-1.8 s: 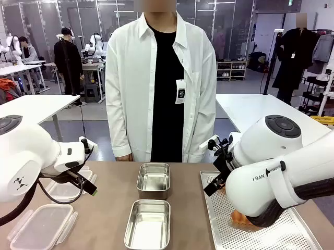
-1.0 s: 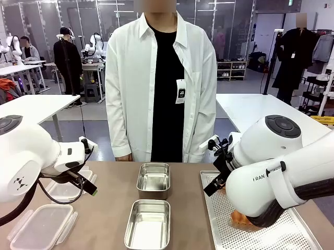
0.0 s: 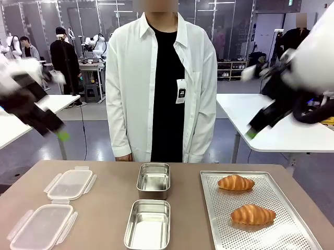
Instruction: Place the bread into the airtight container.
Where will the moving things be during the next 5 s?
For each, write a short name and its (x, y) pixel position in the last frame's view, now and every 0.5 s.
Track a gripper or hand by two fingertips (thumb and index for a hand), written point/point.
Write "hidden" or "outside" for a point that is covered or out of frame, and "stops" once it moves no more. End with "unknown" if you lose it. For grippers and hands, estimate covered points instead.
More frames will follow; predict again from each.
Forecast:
robot's left gripper: (77, 150)/(60, 145) outside outside stops
robot's right gripper: (260, 134)/(240, 143) outside outside outside outside (332, 104)/outside (285, 150)/(293, 174) (271, 167)/(277, 190) (272, 168)/(277, 191) (267, 178)/(274, 201) (260, 190)/(267, 212)

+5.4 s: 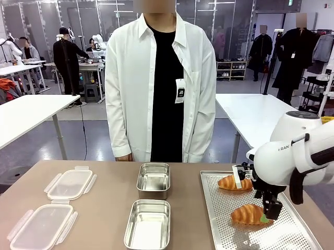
golden croissant: (253, 215) (253, 215) (253, 215) (252, 212) (242, 204) (229, 195) (195, 200) (168, 205) (151, 208) (152, 209) (153, 214)
robot's right gripper: (258, 199)/(264, 220) (256, 205)/(261, 225) (253, 209)/(257, 225) (254, 214)/(256, 222) (252, 200)/(254, 208) (239, 193)/(240, 201) (193, 202)/(191, 211) (160, 208)/(156, 218) (158, 209)/(155, 218) (156, 210)/(152, 219) (157, 213)/(147, 218)

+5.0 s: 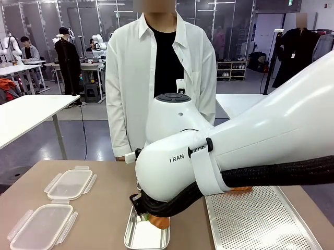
golden croissant: (153, 214) (149, 219) (149, 222) (149, 226) (149, 229) stops
hand on the left: (131, 161)/(127, 166) (131, 161)/(127, 166) (131, 161)/(127, 166) (131, 161)/(127, 166) (131, 161)/(127, 166) (131, 161)/(127, 166) (131, 161)/(127, 166) (131, 161)/(127, 166) (130, 161)/(126, 166) (121, 163)/(117, 167) (112, 164)/(108, 169)
robot's right gripper: (157, 213)/(147, 218) (155, 222)/(143, 221) (156, 229)/(141, 228) (158, 226)/(135, 224) (161, 223)/(134, 220) (162, 224)/(134, 221) (162, 224)/(134, 222) (162, 215)/(134, 213) (178, 184)/(145, 183) (243, 150)/(213, 152) (283, 147)/(260, 154)

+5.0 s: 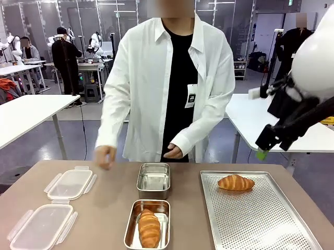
translucent plastic lid: (43, 227) (60, 216) (102, 190) (124, 199) (141, 216) (148, 223) stops
hand on the left: (112, 164)/(108, 169) (82, 195)/(70, 200) (82, 172)/(75, 181) (100, 184)/(95, 194) (123, 205)/(118, 215) (136, 221)/(132, 233) (141, 234)/(142, 247) (131, 212)/(129, 227) (125, 168)/(125, 177) (130, 158)/(129, 164) (136, 156)/(135, 161)
hand on the right: (169, 147)/(164, 156) (162, 173)/(160, 183) (157, 191)/(154, 201) (160, 204)/(160, 214) (167, 214)/(168, 226) (161, 211)/(163, 227) (148, 197)/(149, 220) (215, 129)/(223, 134) outside outside outside
robot's right gripper: (283, 147)/(260, 154) (259, 166)/(243, 173) (305, 160)/(287, 158) outside outside outside outside outside outside (328, 162)/(313, 177) (273, 159)/(276, 180)

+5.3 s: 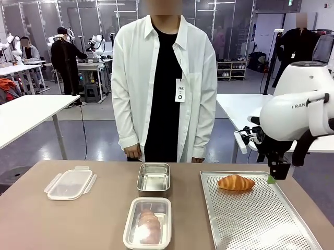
golden croissant: (236, 183) (236, 183) (236, 183) (236, 183) (236, 183) (236, 183) (236, 183) (235, 182) (235, 174) (228, 161) (202, 159)
hand on the left: (140, 155)/(138, 159) (123, 154)/(120, 159) (125, 156)/(123, 160) (126, 157)/(124, 161) (124, 157)/(122, 162) stops
hand on the right: (192, 163)/(195, 168) (174, 158)/(176, 163) stops
robot's right gripper: (261, 163)/(270, 183) (260, 162)/(270, 182) (250, 163)/(257, 182) (240, 163)/(245, 181) (238, 165)/(242, 180) (236, 173)/(240, 187) (235, 175)/(239, 189) (235, 178)/(238, 190) (234, 177)/(236, 185) (232, 158)/(233, 164) (206, 156)/(205, 163)

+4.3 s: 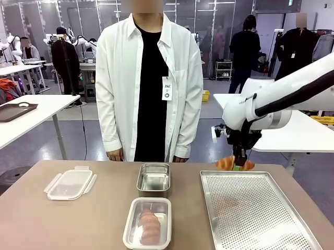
golden croissant: (234, 164) (220, 157) (175, 160) (153, 166) (152, 165) (154, 163) (153, 163) (150, 167) (151, 172) (155, 175) (155, 179)
robot's right gripper: (234, 164)/(235, 170) (222, 157)/(222, 164) (179, 159)/(178, 166) (156, 165)/(154, 173) (155, 164)/(153, 171) (157, 164)/(154, 171) (157, 162)/(149, 166) (153, 167)/(142, 167) (155, 176)/(144, 176) (162, 175)/(147, 175) (167, 171)/(146, 171)

